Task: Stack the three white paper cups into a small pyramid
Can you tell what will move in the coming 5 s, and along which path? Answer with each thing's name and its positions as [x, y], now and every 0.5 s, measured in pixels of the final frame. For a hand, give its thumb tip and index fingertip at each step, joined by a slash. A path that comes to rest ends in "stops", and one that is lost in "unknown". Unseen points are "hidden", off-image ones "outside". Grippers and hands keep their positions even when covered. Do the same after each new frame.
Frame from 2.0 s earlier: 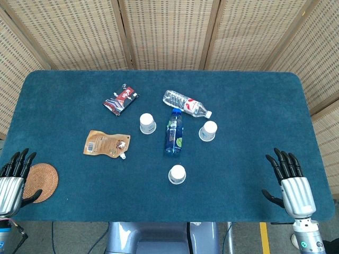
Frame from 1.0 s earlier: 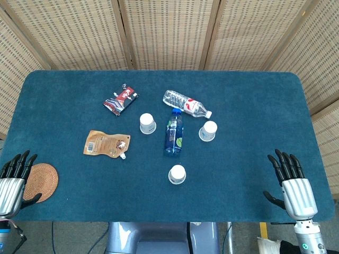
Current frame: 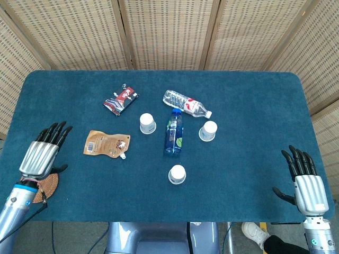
white paper cup: [148, 124] [148, 124] [148, 124] [148, 124] [148, 124] [148, 128] [147, 135] [141, 153] [147, 167] [155, 173] [160, 174]
left robot hand: [67, 166]/[72, 127] [96, 142]/[106, 112] [120, 132]/[132, 102] [137, 129]/[149, 102] [143, 132]/[153, 109] [143, 135]/[151, 115] [140, 142]/[150, 120] [133, 160]/[147, 139] [139, 174]/[156, 155] [146, 179]/[164, 161] [152, 179]/[169, 161]
right robot hand: [273, 188]/[282, 151] [278, 185]/[289, 148] [282, 182]/[295, 145] [288, 179]/[302, 143] [291, 178]/[306, 142] [291, 179]/[306, 143] [289, 179]/[304, 144] stops

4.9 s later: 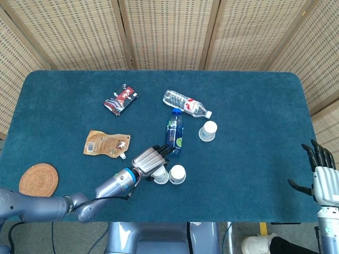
left robot hand: [152, 179]/[168, 161] [153, 179]/[171, 160] [145, 171]/[163, 148] [107, 160]/[119, 129] [65, 194]/[72, 160] [60, 194]/[65, 161] [58, 191]/[62, 156] stops
right robot hand: [288, 180]/[302, 144] [288, 180]/[301, 145] [286, 181]/[299, 146] [284, 183]/[296, 147] [277, 182]/[285, 146] [245, 160]/[244, 123] [208, 142]/[199, 107] [203, 138]/[196, 112] [209, 138]/[204, 114] [214, 137]/[210, 116] [212, 138]/[210, 120]

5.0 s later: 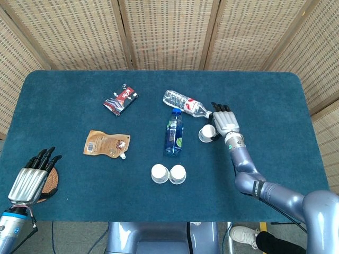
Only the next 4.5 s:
white paper cup: [207, 133] [208, 128] [203, 135] [188, 158] [178, 168] [169, 171] stops
left robot hand: [57, 189]/[61, 156] [58, 189]/[62, 156] [58, 191]/[63, 157] [60, 193]/[65, 160] stops
right robot hand: [212, 139]/[210, 120] [214, 134]/[212, 114] [210, 142]/[207, 120] [198, 165]/[190, 143] [187, 174]/[178, 152] [178, 177]/[168, 157] [179, 176]/[169, 156] [179, 176]/[169, 155] [181, 175]/[169, 150] [191, 173]/[177, 143]

